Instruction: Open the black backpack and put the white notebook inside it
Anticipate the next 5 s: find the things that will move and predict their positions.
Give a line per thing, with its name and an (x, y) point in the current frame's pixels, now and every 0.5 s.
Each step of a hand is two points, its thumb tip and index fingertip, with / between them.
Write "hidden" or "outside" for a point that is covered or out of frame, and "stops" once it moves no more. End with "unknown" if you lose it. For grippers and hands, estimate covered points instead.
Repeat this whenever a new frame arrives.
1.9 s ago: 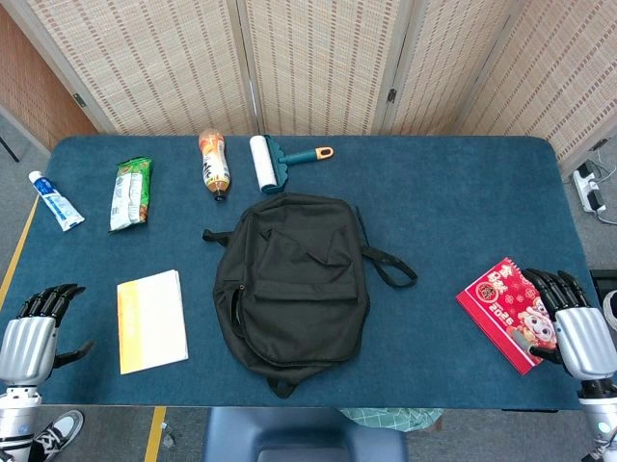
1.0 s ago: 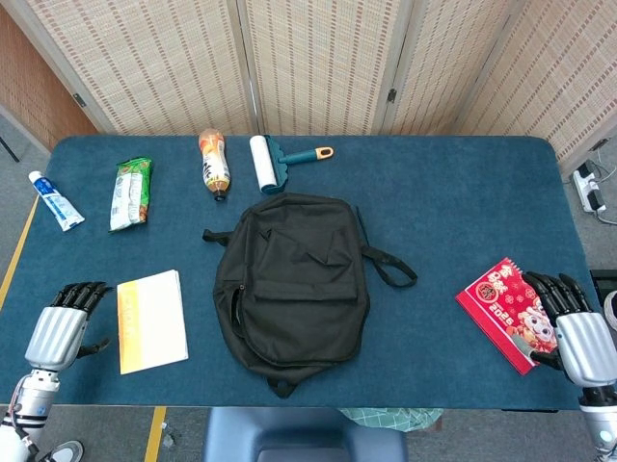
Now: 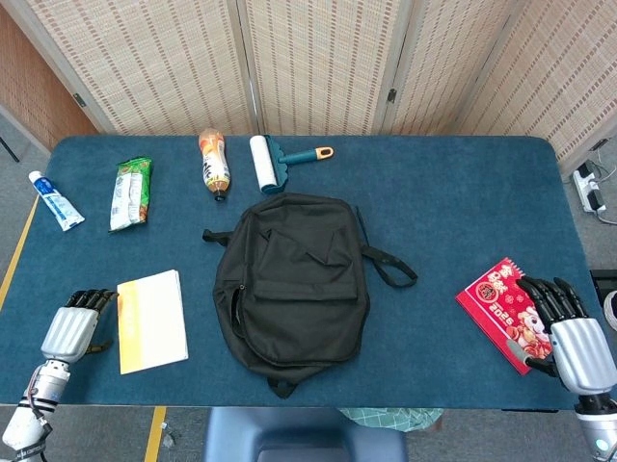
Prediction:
white notebook with yellow stripe: (152, 321) (167, 319) (172, 317) (177, 314) (183, 309) (182, 305) (180, 305) (177, 307) (141, 295) (153, 297) (155, 298)
left robot hand: (112, 342)/(120, 294) (139, 340)/(148, 297) (146, 339)/(152, 294) (154, 340)/(161, 304) (165, 337)/(177, 299) (161, 331)/(173, 299) (159, 331)/(163, 309) (154, 334)/(156, 318) (130, 332)/(123, 325) (136, 336)/(130, 330) (138, 336)/(131, 330)
right robot hand: (508, 341)/(516, 280) (508, 341)/(518, 280) (507, 340)/(516, 280) (509, 341)/(519, 280) (512, 342)/(523, 281) (514, 342)/(527, 281) (513, 342)/(525, 281) (506, 343)/(514, 282) (460, 350)/(450, 297) (370, 367)/(345, 322) (344, 363)/(317, 320)

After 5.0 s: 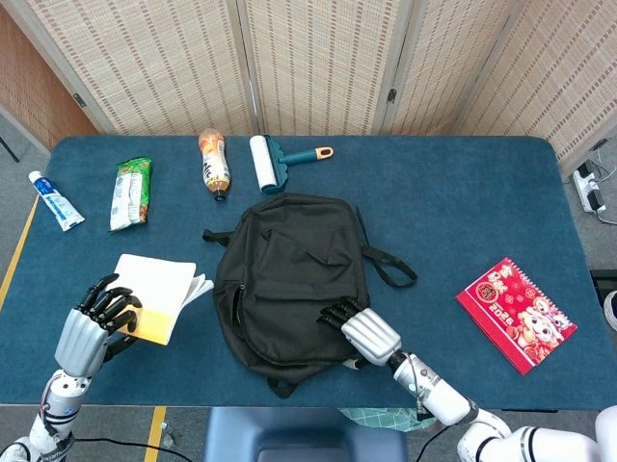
white notebook with yellow stripe: (155, 298) (155, 297) (152, 296) (162, 304) (202, 329) (248, 345) (284, 345) (281, 321) (274, 303) (267, 289) (269, 284)
left robot hand: (138, 336)/(131, 330) (137, 335)/(131, 329) (135, 335)/(129, 328) (142, 343)/(135, 336) (174, 364)/(174, 354) (224, 372)/(228, 365) (259, 362)/(263, 357) (257, 335)/(261, 327) (259, 318)/(261, 310) (259, 302)/(262, 291) (263, 294)/(263, 278)
right robot hand: (344, 363)/(317, 320) (347, 351)/(324, 308) (333, 347)/(314, 320) (311, 310)/(302, 292) (292, 269)/(292, 250) (282, 261)/(281, 245) (272, 254)/(274, 240) (269, 252)/(273, 239) (266, 257)/(269, 243) (264, 263)/(267, 249) (267, 262)/(269, 247)

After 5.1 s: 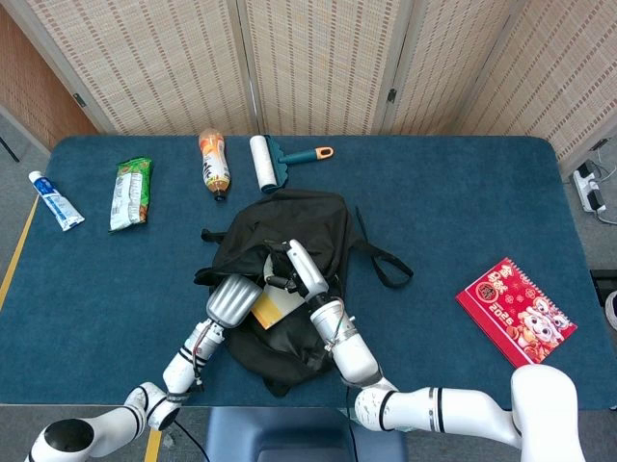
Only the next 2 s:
left robot hand: (264, 293)/(263, 275) (255, 301)/(257, 279) (218, 324)/(223, 296) (157, 331)/(160, 297) (122, 320)/(120, 284)
right robot hand: (268, 261)/(270, 246) (275, 253)/(278, 239) (279, 264)/(282, 244) (285, 310)/(288, 266) (347, 308)/(343, 262)

